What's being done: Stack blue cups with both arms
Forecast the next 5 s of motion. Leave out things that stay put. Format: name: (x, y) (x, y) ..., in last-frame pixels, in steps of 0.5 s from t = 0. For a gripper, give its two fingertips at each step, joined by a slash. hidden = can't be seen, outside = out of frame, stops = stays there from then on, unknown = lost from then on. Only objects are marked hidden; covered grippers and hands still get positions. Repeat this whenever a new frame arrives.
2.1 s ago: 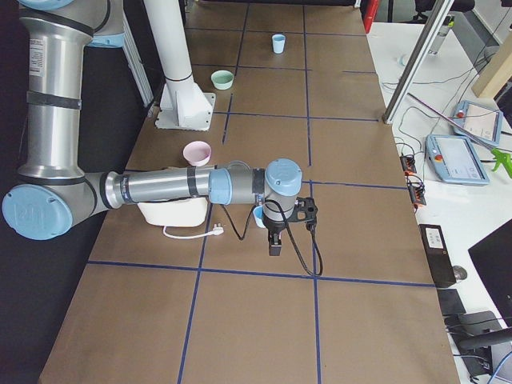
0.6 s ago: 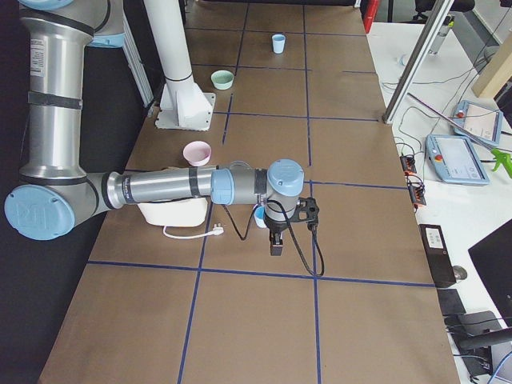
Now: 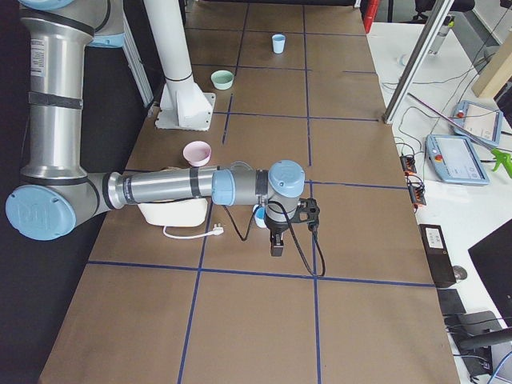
light blue cup: (278, 44) (278, 44) (278, 44) (280, 46) (286, 53) (286, 76) (283, 103) (282, 111) stops
robot's left gripper: (284, 2)/(283, 8) (283, 18)/(283, 24) (279, 31)/(279, 38) (277, 40)/(277, 45) (282, 47)/(282, 47) (283, 77)/(283, 77) (282, 105)/(282, 106) (281, 110)/(281, 110) (282, 109)/(282, 110) (283, 106)/(282, 111) (289, 84)/(288, 94)
robot's right gripper: (273, 225)/(274, 252) (272, 224)/(274, 250) (271, 222)/(274, 248) (272, 221)/(275, 246) (274, 219)/(277, 244) (275, 218)/(278, 244) (275, 218)/(278, 244) (275, 218)/(278, 244) (274, 219)/(278, 244) (274, 218)/(278, 243) (273, 211)/(277, 235)

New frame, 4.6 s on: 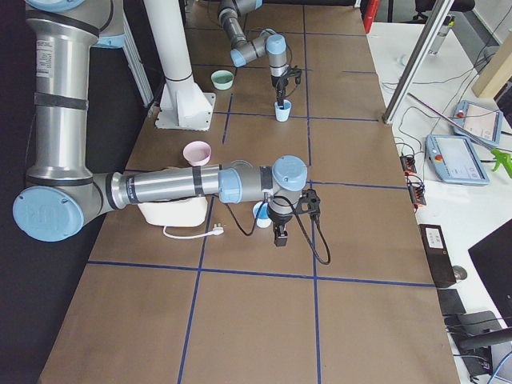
light blue cup: (262, 215) (262, 215) (262, 215) (262, 215) (264, 208) (269, 188) (275, 164) (284, 117) (288, 94) (286, 95) (284, 97)
robot's left gripper: (283, 104)/(282, 111) (290, 77)/(290, 87) (296, 50)/(296, 58) (296, 48)/(296, 56) (296, 47)/(296, 55) (297, 46)/(297, 53) (299, 37)/(298, 45) (300, 29)/(298, 37) stops
robot's right gripper: (274, 217)/(278, 242) (272, 210)/(276, 234) (268, 208)/(269, 231) (267, 213)/(267, 234) (264, 217)/(264, 234) (268, 201)/(268, 203) (283, 137)/(283, 138) (286, 102)/(285, 102) (286, 96)/(286, 96) (284, 99)/(283, 100) (282, 101)/(282, 102)

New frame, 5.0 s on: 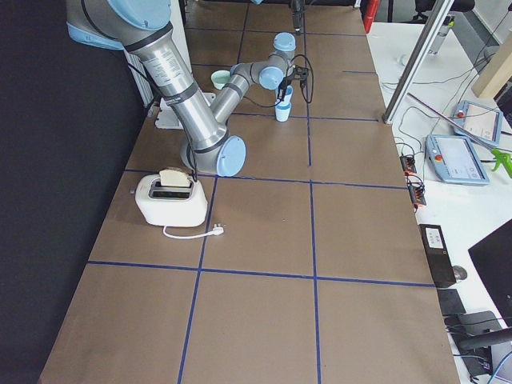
light blue cup: (284, 97) (283, 103) (282, 108) hidden hidden hidden hidden (282, 108) stops
robot's left gripper: (300, 29)/(298, 37) (300, 29)/(298, 37) (300, 28)/(298, 37) (297, 25)/(295, 33) (302, 7)/(298, 16) outside outside outside outside outside outside
robot's right gripper: (282, 101)/(282, 102) (281, 103)/(281, 103) (284, 98)/(282, 108) (283, 109)/(279, 125) (289, 156)/(289, 175) (286, 205)/(291, 229) (279, 223)/(284, 249) (279, 228)/(283, 255) (277, 234)/(280, 261) stops

